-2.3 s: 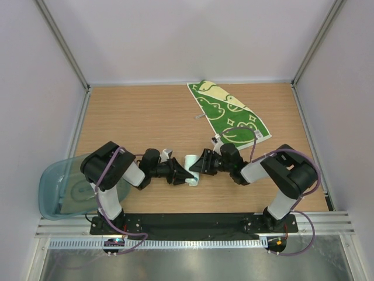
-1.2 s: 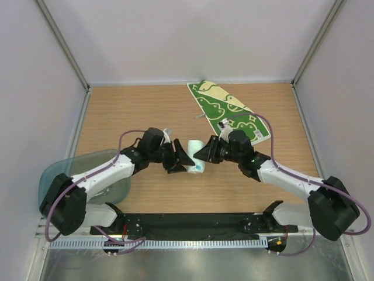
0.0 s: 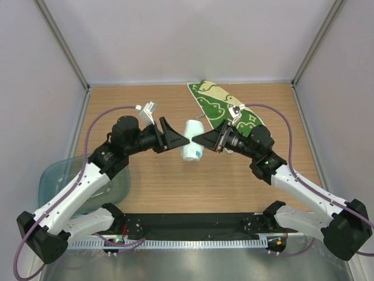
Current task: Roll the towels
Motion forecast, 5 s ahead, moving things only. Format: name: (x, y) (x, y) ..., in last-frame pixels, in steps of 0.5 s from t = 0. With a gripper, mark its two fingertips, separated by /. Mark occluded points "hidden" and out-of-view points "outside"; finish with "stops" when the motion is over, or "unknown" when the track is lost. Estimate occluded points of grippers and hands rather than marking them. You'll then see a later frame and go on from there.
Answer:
pale mint rolled towel: (193, 140) (186, 138) (165, 139) (121, 155) (106, 167) (107, 173) (118, 175) (129, 171) (132, 168) (132, 166) (131, 165)
translucent blue bin: (84, 184) (84, 184) (84, 184) (84, 184) (84, 184) (84, 184) (89, 181) (98, 177) (102, 175) stops
robot's left gripper: (181, 143)/(189, 140) (185, 138)/(185, 138) (160, 135)/(160, 135) (117, 153)/(117, 153) (94, 159)/(94, 159) (103, 164)/(103, 164) (119, 166)/(120, 166) (131, 163)/(131, 163) (133, 164)/(133, 164) (124, 167)/(136, 158) (118, 159)/(135, 147)
robot's right gripper: (193, 139)/(193, 139) (190, 137)/(190, 138) (188, 133)/(188, 136) (187, 143)/(192, 144) (188, 150)/(195, 151) (192, 161)/(199, 162) (195, 162)/(203, 162) (199, 162)/(208, 163) (199, 162)/(208, 163) (200, 162)/(209, 163) (204, 149)/(216, 149)

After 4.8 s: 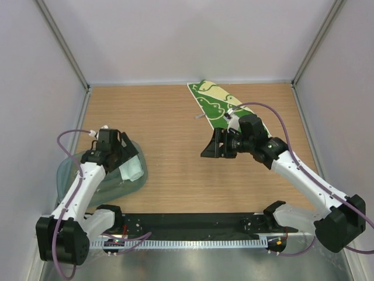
green and yellow patterned towel: (229, 117) (229, 117) (229, 117) (225, 121) (226, 150) (226, 151) (226, 151) (224, 150) (221, 153) (218, 161) (216, 164)
robot's left gripper: (119, 164)/(136, 152) (137, 146)/(156, 139) (168, 153)/(187, 151) (169, 152)/(187, 150) (174, 137)/(193, 136) (169, 118)/(184, 116) (176, 118)/(186, 118) (183, 117)/(187, 117) (171, 130)/(171, 130) (163, 173)/(168, 173) (160, 165)/(168, 165)
robot's right gripper: (202, 154)/(212, 155) (215, 138)/(230, 141) (218, 133)/(233, 135) (220, 147)/(221, 148) (224, 178)/(232, 181) (226, 176)/(238, 181) (225, 177)/(238, 182) (224, 178)/(237, 183) (221, 173)/(233, 177) (235, 159)/(246, 164) (237, 159)/(249, 164)

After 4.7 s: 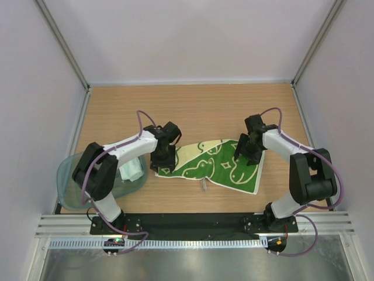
green and yellow patterned towel: (216, 164) (216, 164) (216, 164) (217, 164) (216, 164) (216, 164) (216, 164) (216, 164) (216, 164) (216, 164) (209, 161)
robot's left gripper: (159, 172)/(170, 172) (163, 165)/(172, 164) (169, 167)/(174, 166) (173, 164)/(173, 164) (171, 163)/(174, 163) (171, 162)/(175, 162) (172, 165)/(173, 165) (173, 164)/(173, 164) (173, 161)/(174, 161) (173, 160)/(173, 160) (162, 134)/(162, 134)
robot's right gripper: (236, 159)/(248, 164) (237, 161)/(249, 166) (237, 166)/(249, 171) stops

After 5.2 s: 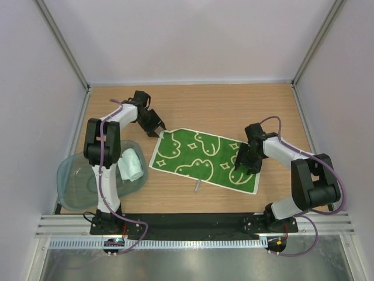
pale mint rolled towel: (131, 165) (131, 165) (127, 167) (120, 171) (117, 172) stops
green and yellow patterned towel: (206, 159) (205, 159) (205, 159) (205, 158) (204, 156) (205, 151) (207, 149) stops
translucent blue bin: (102, 175) (102, 175) (98, 177) (91, 180) (88, 181) stops
robot's left gripper: (160, 136)/(166, 130) (146, 130)/(161, 119) (152, 156)/(169, 148) (143, 161)/(160, 152) (146, 167)/(160, 160) (150, 167)/(161, 163) (151, 171)/(161, 167) (157, 169)/(157, 169) (158, 168)/(158, 168) stops
robot's right gripper: (236, 169)/(247, 173) (237, 165)/(249, 170) (236, 164)/(249, 169) (236, 165)/(249, 169) (235, 162)/(247, 167) (234, 150)/(246, 155) (240, 145)/(253, 149) (243, 153)/(256, 158) (252, 159)/(264, 168) (253, 166)/(261, 172) (256, 169)/(257, 169)

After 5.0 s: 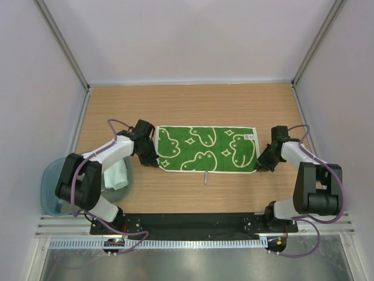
green and yellow patterned towel: (207, 149) (207, 147) (207, 139) (207, 137) (207, 136) (207, 136) (207, 136) (209, 136) (212, 135) stops
robot's left gripper: (158, 166)/(158, 166) (159, 152)/(159, 152) (158, 135)/(158, 135) (159, 133)/(159, 133) (157, 130)/(157, 130) (148, 120)/(164, 112) (159, 141)/(174, 136) (163, 148)/(171, 145) (161, 146)/(165, 144) (169, 135)/(171, 134) (168, 142)/(168, 142)
robot's right gripper: (256, 169)/(257, 169) (257, 156)/(257, 157) (256, 140)/(257, 140) (255, 131)/(256, 132) (252, 129)/(254, 131) (253, 113)/(262, 120) (228, 137)/(228, 137) (227, 143)/(227, 143) (235, 144)/(235, 144) (225, 141)/(225, 141) (191, 140)/(191, 140)

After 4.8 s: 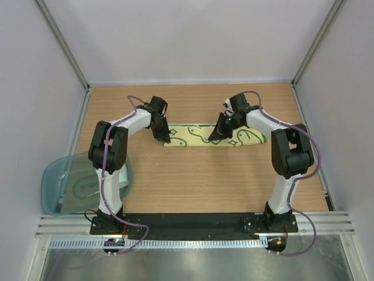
green and yellow patterned towel: (214, 135) (211, 135) (207, 135) (201, 136) (197, 138) (197, 138) (197, 138) (197, 138) (196, 137) (206, 138) (203, 137)
robot's left gripper: (169, 142)/(170, 142) (167, 142)/(167, 141) (162, 140)/(162, 140) (151, 139)/(151, 139) (148, 139)/(148, 139) (145, 138)/(154, 136) (137, 134)/(153, 131) (135, 138)/(151, 135) (136, 139)/(151, 136) (137, 140)/(151, 137) (140, 141)/(154, 138)
robot's right gripper: (209, 140)/(209, 140) (186, 145)/(186, 145) (192, 148)/(192, 148) (217, 144)/(217, 144) (238, 150)/(238, 150) (250, 147)/(257, 153) (248, 151)/(255, 158) (246, 152)/(250, 156) (245, 149)/(249, 152) (255, 150)/(255, 150) (243, 128)/(243, 128)

